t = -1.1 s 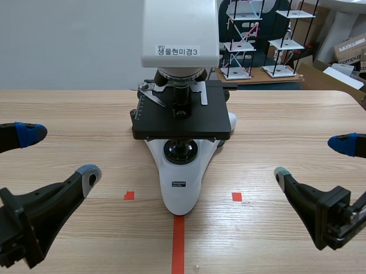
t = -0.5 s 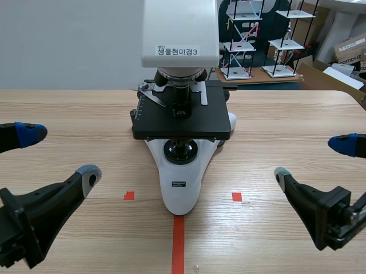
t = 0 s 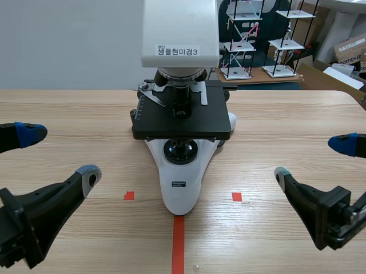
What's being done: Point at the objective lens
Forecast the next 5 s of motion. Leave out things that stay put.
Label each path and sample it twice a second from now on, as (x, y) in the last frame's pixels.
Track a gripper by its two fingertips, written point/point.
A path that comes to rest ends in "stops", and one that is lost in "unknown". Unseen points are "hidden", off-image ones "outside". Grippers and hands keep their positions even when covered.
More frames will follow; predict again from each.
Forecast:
left gripper: (46, 132)/(98, 170) (47, 132)/(98, 170) (49, 135)/(99, 175) (49, 128)/(100, 167) (64, 117)/(108, 149) (104, 109)/(125, 124) (134, 102)/(137, 104) (140, 104)/(143, 107) stops

